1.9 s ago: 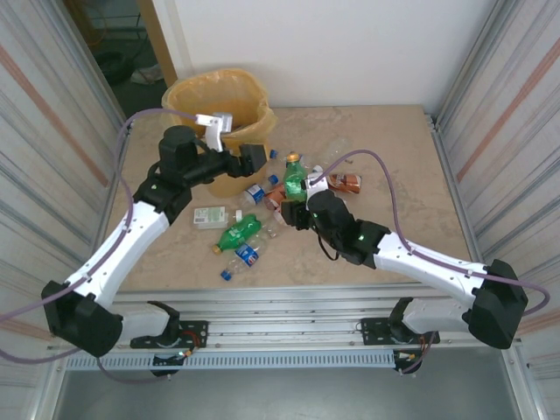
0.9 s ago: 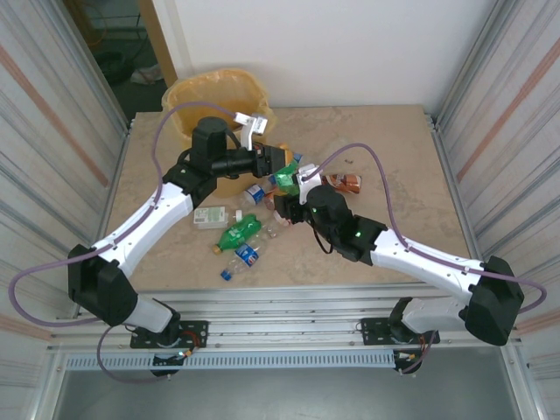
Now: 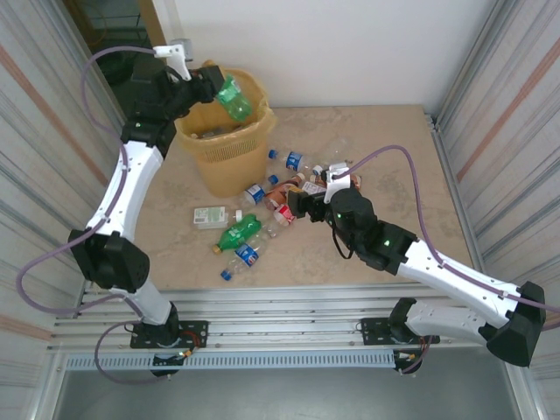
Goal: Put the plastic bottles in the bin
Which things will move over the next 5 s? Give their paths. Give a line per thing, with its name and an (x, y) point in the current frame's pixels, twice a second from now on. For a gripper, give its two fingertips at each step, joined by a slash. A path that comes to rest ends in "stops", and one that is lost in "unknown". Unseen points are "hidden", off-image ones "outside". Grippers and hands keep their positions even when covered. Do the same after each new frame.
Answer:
green bottle with yellow cap: (230, 95) (227, 104) (225, 113) (223, 128) stops
robot's left gripper: (211, 70)/(220, 69) (202, 75)/(210, 72) (213, 95)/(220, 92) (206, 91)/(224, 86) (192, 80)/(216, 79) (181, 140)/(215, 143) (155, 168)/(191, 165) (155, 172)/(190, 168) (157, 175)/(192, 171) stops
robot's right gripper: (295, 188)/(329, 180) (299, 190)/(333, 186) (303, 191)/(336, 190) (309, 192)/(342, 193) (311, 192)/(344, 195) (291, 215)/(321, 219) (252, 245)/(282, 246) (241, 249)/(271, 251) (237, 253)/(266, 255) (238, 255)/(268, 255) (246, 255)/(269, 255)

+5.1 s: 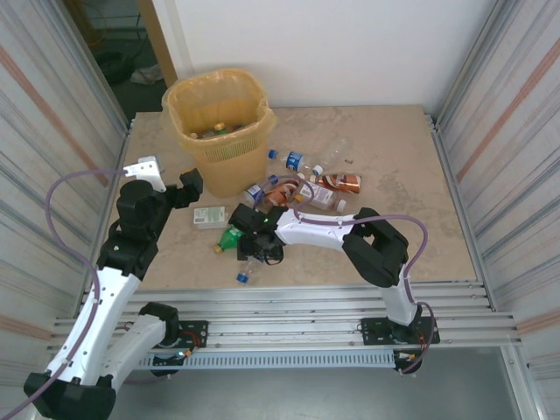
clear bottle with blue label: (255, 257) (253, 255) (263, 251) (267, 240) (274, 207) (281, 174) (272, 173) (251, 152) (228, 125) (204, 98) (195, 100)
robot's left gripper: (159, 175)/(193, 169) (161, 175)/(194, 169) (161, 175)/(194, 169) (166, 175)/(198, 170) (196, 165)/(221, 164) (252, 162)/(267, 175) (271, 162)/(281, 176) (272, 159)/(279, 168) (231, 100)/(244, 105) (195, 78)/(210, 75) (184, 87)/(202, 86)
robot's right gripper: (246, 255)/(269, 254) (245, 252)/(269, 252) (254, 254)/(270, 254) (261, 249)/(272, 248) (268, 214)/(279, 210) (269, 188)/(278, 182) (258, 190)/(265, 183) (254, 190)/(270, 177) (270, 185)/(298, 171) (310, 175)/(341, 176) (322, 175)/(353, 183)

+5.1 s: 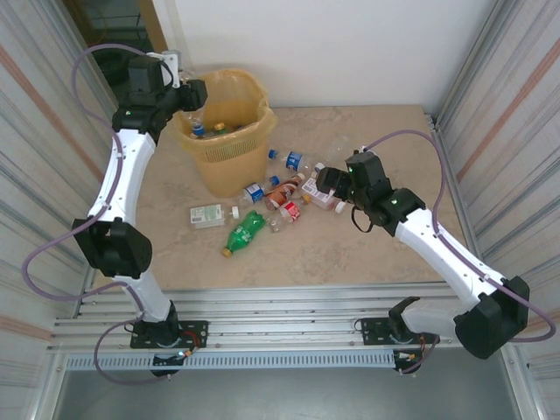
clear bottle with blue label: (193, 102) (204, 130) hidden (204, 130) (204, 130) (204, 130) (204, 130) (204, 130) (204, 130) hidden (204, 130)
green bottle with yellow cap: (244, 233) (244, 233) (244, 233) (244, 233) (244, 233) (244, 233) (244, 234) (244, 232) (246, 213) (239, 147) (223, 86)
robot's left gripper: (183, 88)/(201, 87) (178, 90)/(203, 90) (189, 101)/(219, 106) (219, 170)/(249, 183) (228, 205)/(254, 217) (233, 218)/(255, 229) (235, 227)/(255, 237) (235, 231)/(251, 239) (237, 219)/(254, 228) (230, 146)/(250, 159) (208, 71)/(225, 88)
robot's right gripper: (325, 177)/(355, 185) (321, 187)/(350, 197) (315, 193)/(345, 202) (322, 194)/(352, 204) (337, 190)/(366, 203) (340, 191)/(370, 205) (341, 193)/(370, 207) (341, 194)/(370, 209) (342, 196)/(372, 210) (347, 196)/(376, 211) (352, 195)/(381, 211)

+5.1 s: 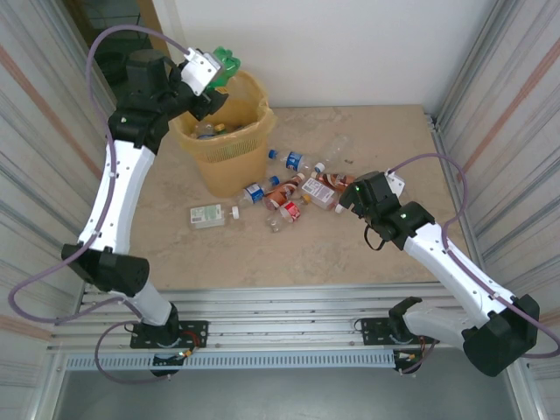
green bottle with yellow cap: (220, 74) (224, 90) (231, 116) hidden hidden hidden hidden hidden hidden hidden hidden
robot's left gripper: (207, 71)/(224, 88) (216, 90)/(228, 106) (217, 98)/(231, 116) (216, 97)/(232, 118) (207, 87)/(233, 115) (216, 142)/(245, 170) (199, 179)/(223, 203) (197, 199)/(216, 222) (197, 199)/(214, 222) (200, 202)/(215, 225) (206, 215)/(216, 230)

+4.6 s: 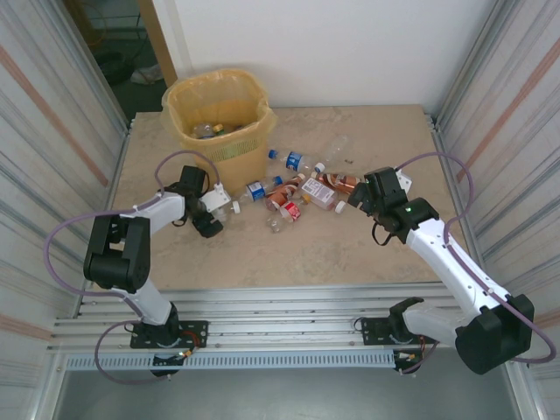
square clear bottle with white cap: (213, 213) (216, 215) (222, 218) (231, 198) (229, 131) (216, 72) (207, 81) (201, 91) (203, 106) (205, 120) (206, 123)
robot's left gripper: (200, 204)/(215, 227) (206, 215)/(216, 230) (212, 217)/(221, 233) (219, 193)/(230, 213) (216, 129)/(237, 147) (201, 80)/(225, 90) (191, 95)/(213, 98) (185, 103)/(207, 106) (181, 104)/(209, 107) (185, 99)/(215, 103) (219, 109)/(254, 125)

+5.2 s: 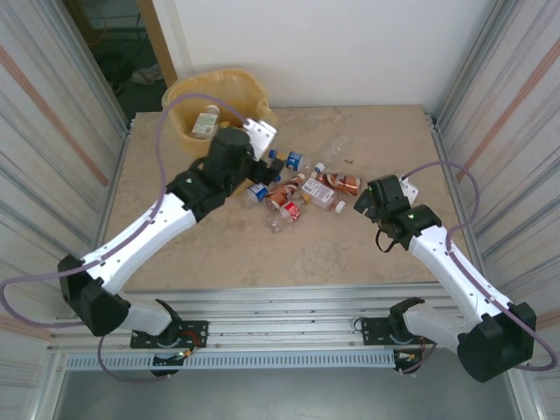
clear bottle with red label: (286, 213) (286, 213) (286, 213) (287, 215) (290, 217) (291, 219) (296, 203) (268, 143) (240, 100) (226, 95) (220, 94)
robot's left gripper: (246, 134)/(278, 155) (278, 178)/(302, 200) (280, 200)/(299, 218) (281, 204)/(298, 220) (283, 209)/(299, 224) (286, 216)/(298, 227) (289, 209)/(302, 221) (276, 152)/(291, 166) (214, 81)/(233, 93) (204, 81)/(220, 95) (202, 84)/(218, 103)

